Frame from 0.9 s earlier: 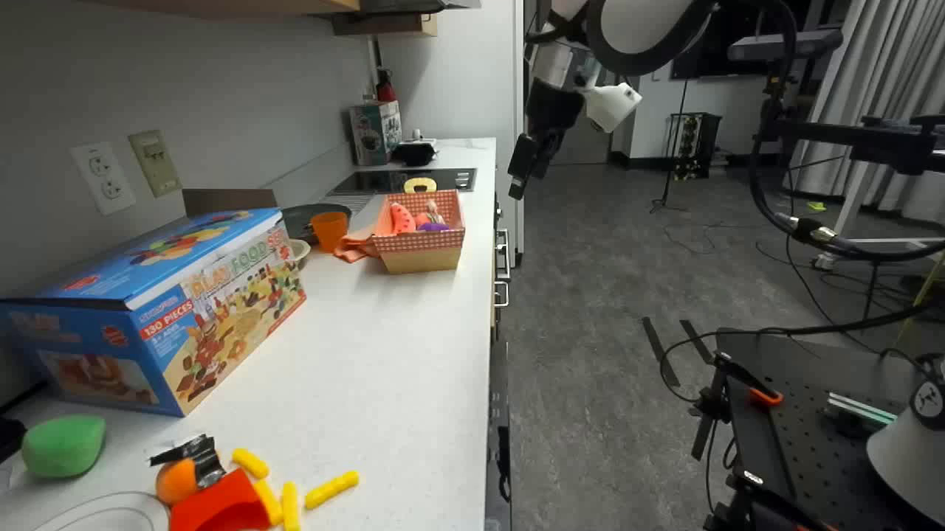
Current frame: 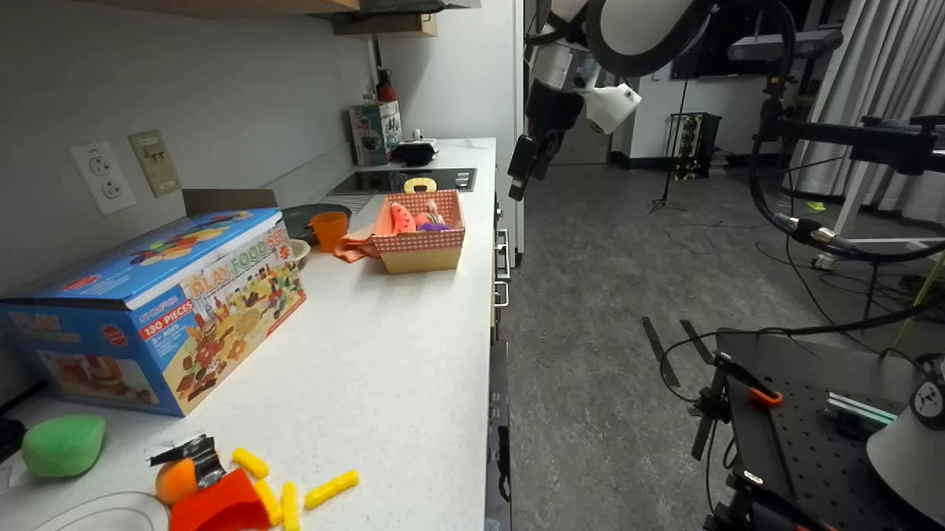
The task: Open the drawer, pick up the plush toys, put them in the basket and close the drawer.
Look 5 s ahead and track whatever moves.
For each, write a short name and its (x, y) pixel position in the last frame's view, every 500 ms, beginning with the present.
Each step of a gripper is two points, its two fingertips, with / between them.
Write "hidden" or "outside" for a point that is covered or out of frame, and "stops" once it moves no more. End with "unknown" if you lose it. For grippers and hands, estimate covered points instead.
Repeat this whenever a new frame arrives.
gripper: (536, 177)/(515, 196) (536, 177)/(515, 196) (555, 186)/(532, 201) (576, 228)/(550, 243) (572, 237)/(545, 251) (568, 264)/(536, 267) (567, 270)/(535, 272) (565, 284)/(534, 282) (542, 289)/(512, 285) (534, 297)/(504, 293) (546, 295)/(516, 291)

